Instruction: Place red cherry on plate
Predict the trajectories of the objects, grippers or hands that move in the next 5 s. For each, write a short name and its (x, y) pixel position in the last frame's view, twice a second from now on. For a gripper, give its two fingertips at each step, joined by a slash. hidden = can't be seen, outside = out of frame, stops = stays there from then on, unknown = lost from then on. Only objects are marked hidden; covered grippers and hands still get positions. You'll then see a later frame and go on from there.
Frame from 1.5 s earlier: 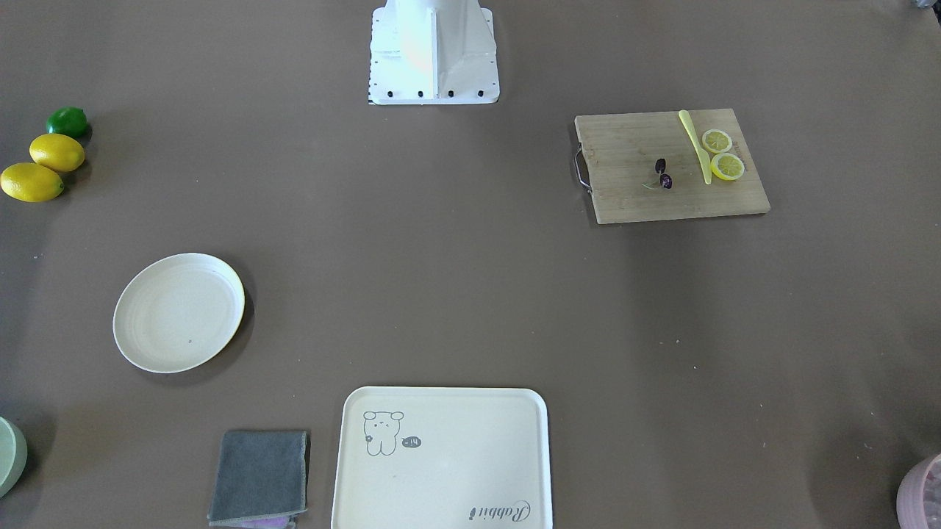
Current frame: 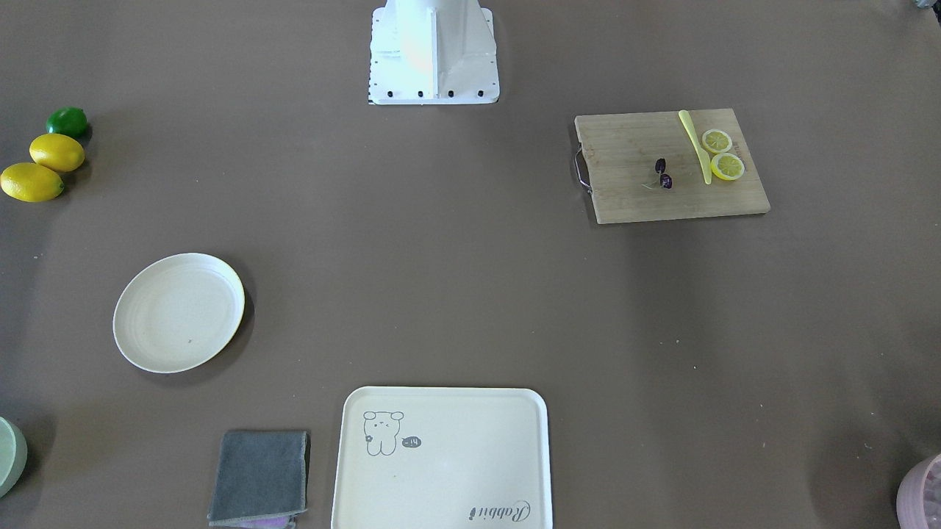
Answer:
robot's right gripper: outside outside outside outside outside outside outside outside outside (12, 300)/outside (108, 296)/(52, 308)

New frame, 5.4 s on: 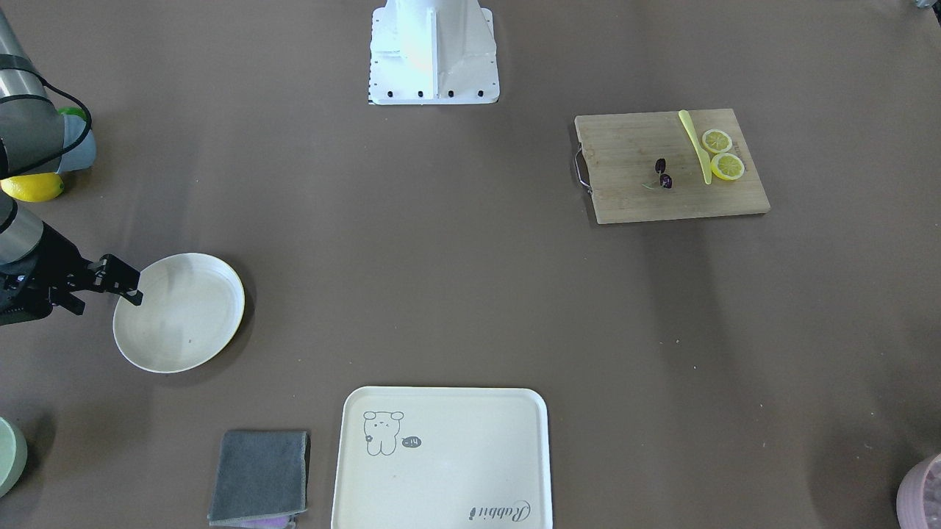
round white plate: (178, 312) (180, 311) (182, 310) (177, 307) (168, 301) (236, 286) (354, 265) (455, 248) (448, 256) (443, 263) (443, 263)
robot's left gripper: outside outside outside outside outside outside outside outside outside outside outside/(896, 245)
robot's right gripper: (140, 301)/(86, 310) (148, 307)/(99, 315) (138, 315)/(127, 317) (125, 316)/(119, 317) (95, 306)/(93, 307) (192, 300)/(189, 300) (357, 270)/(355, 270) (403, 251)/(401, 251) (394, 259)/(392, 259) (397, 261)/(380, 263) (366, 262)/(318, 266)

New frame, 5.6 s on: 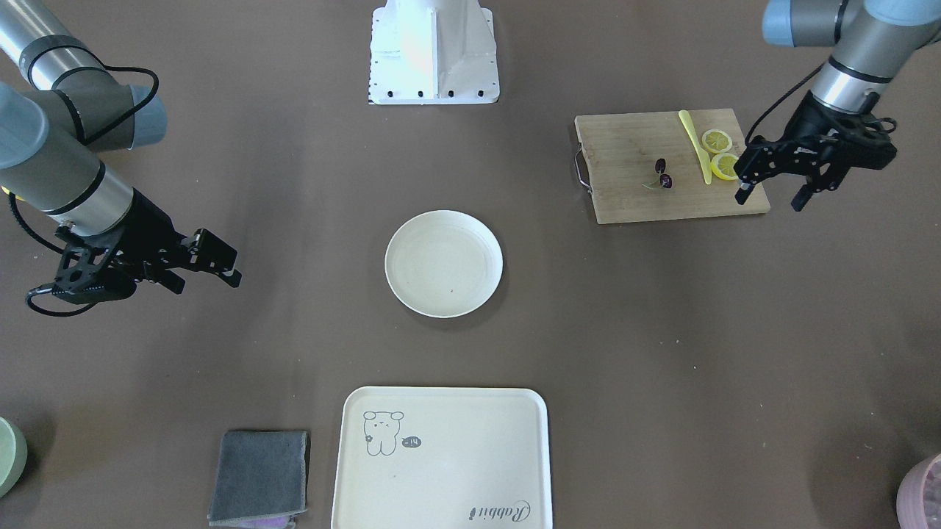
pair of dark red cherries: (663, 175) (663, 175) (663, 175) (663, 175) (664, 175) (661, 176) (591, 197) (522, 218) (470, 235) (455, 242) (440, 250)
robot's left gripper: (792, 209)/(741, 202) (712, 185)/(667, 185) (689, 178)/(646, 178) (685, 179)/(647, 179) (670, 183)/(661, 184) (669, 181)/(665, 181) (648, 189)/(643, 189) (532, 218)/(528, 218) (465, 247)/(460, 247) (454, 246)/(450, 246) (461, 248)/(436, 247)
robot's right gripper: (237, 282)/(185, 289) (219, 287)/(166, 294) stops

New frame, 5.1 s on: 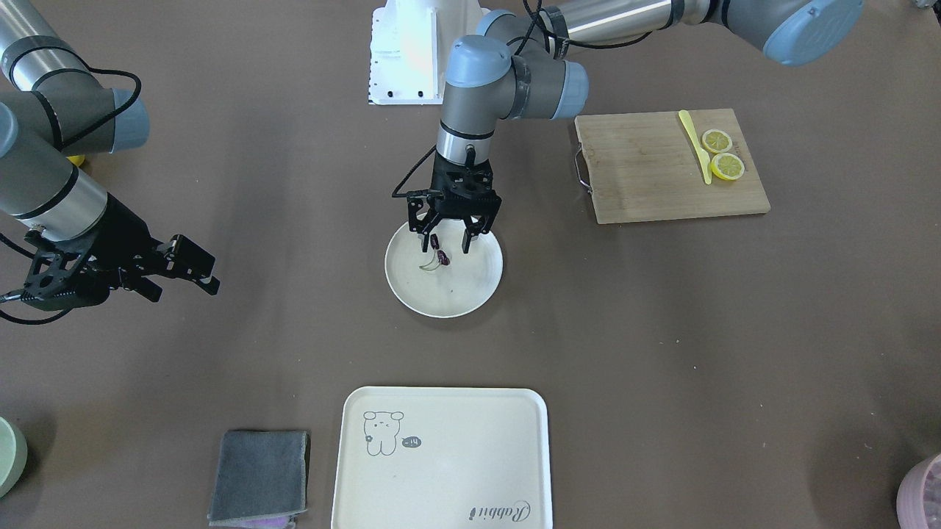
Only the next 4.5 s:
robot's left gripper: (465, 249)/(433, 248) (521, 275)/(466, 267) (690, 305)/(626, 293) (898, 323)/(817, 311) outside outside outside outside stops
robot's right gripper: (215, 290)/(161, 297) (159, 301)/(101, 305) (41, 306)/outside outside outside outside stops

